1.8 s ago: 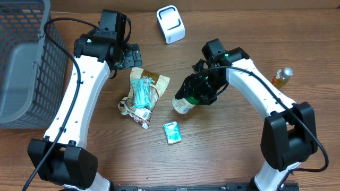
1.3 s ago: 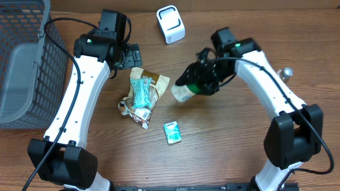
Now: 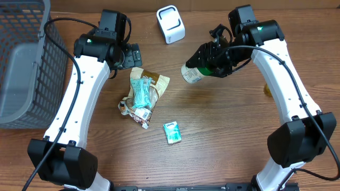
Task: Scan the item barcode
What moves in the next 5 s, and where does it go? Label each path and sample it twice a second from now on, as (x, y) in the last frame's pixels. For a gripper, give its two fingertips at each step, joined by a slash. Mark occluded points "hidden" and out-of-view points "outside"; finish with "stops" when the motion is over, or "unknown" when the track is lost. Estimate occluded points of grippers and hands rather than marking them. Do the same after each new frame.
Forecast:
white jar with green lid: (195, 72) (186, 33) hidden (167, 3) (165, 5) (170, 3) (172, 1) (170, 3) (168, 5) (199, 24) (225, 68)
robot's right gripper: (190, 66)/(201, 72) (182, 32)/(194, 35) outside (165, 5)/(179, 3) (161, 8)/(175, 5) (165, 2)/outside outside (164, 5)/(177, 3) (165, 6)/(178, 3) (194, 8)/(210, 9) (221, 82)/(238, 84)

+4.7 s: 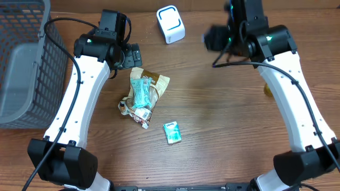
white jar with green lid: (215, 39) (231, 88) (233, 93) (236, 100) (241, 98) (244, 91) (246, 95) (248, 98) stops
robot's right gripper: (210, 46)/(226, 47) (224, 83)/(240, 86) (227, 86)/(243, 89) (229, 96)/(245, 99) (234, 93)/(249, 96) (237, 87)/(253, 90) (238, 91)/(253, 95) (237, 90)/(263, 97) (243, 57)/(271, 67) (234, 63)/(260, 74) (217, 61)/(242, 70)

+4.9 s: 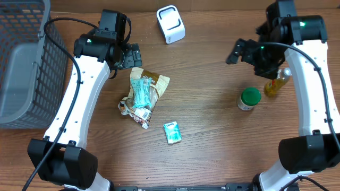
robot's right gripper: (226, 62)/(252, 72) (179, 66)/(204, 67) (167, 84)/(190, 81) (167, 85)/(191, 82) (167, 85)/(191, 82) (167, 85)/(191, 82) (167, 85)/(191, 82) (167, 84)/(190, 81) (167, 81)/(191, 78) (167, 83)/(191, 82) (166, 110)/(180, 108)

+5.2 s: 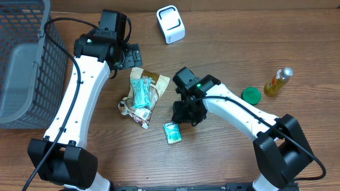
robot's right gripper: (175, 123)/(186, 122) (174, 131)/(184, 131) stops

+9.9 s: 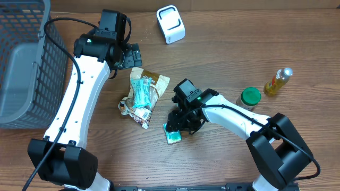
small teal tissue pack: (172, 133) (172, 133) (172, 132) (176, 112) (187, 96) (191, 93) (195, 91) (197, 88) (200, 81) (203, 74) (195, 48)
robot's right gripper: (168, 130)/(180, 129) (170, 130)/(179, 129) (175, 129)/(175, 129) (181, 107)/(181, 107) (194, 93)/(194, 93) (200, 88)/(200, 88) (202, 89)/(202, 89) (202, 88)/(202, 88) (203, 86)/(203, 86) (208, 82)/(208, 82) (213, 31)/(213, 31)

